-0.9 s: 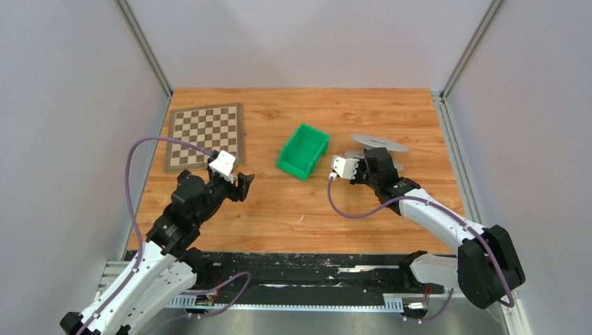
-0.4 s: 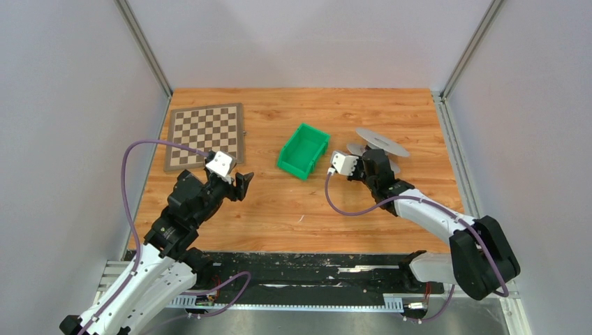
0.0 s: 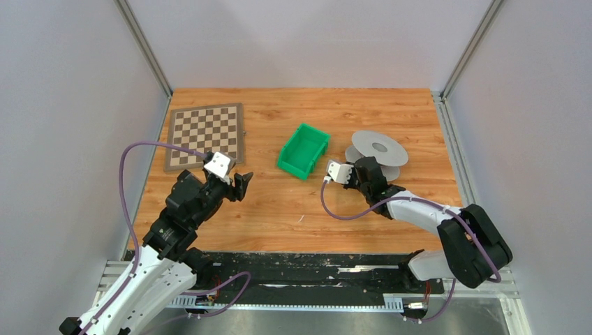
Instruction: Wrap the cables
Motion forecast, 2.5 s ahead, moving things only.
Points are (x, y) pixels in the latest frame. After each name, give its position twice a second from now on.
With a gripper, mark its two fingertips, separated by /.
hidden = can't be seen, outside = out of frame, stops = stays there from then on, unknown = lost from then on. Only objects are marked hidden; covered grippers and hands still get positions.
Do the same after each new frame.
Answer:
robot's left gripper: (236, 163)/(252, 172) (234, 163)/(251, 172) (234, 162)/(251, 172) (232, 162)/(250, 172) (238, 163)/(260, 178) (241, 171)/(260, 185)
robot's right gripper: (361, 171)/(363, 166) (359, 180)/(361, 173) (355, 188)/(358, 179) (324, 177)/(331, 167) (336, 179)/(362, 172) (356, 182)/(383, 183)

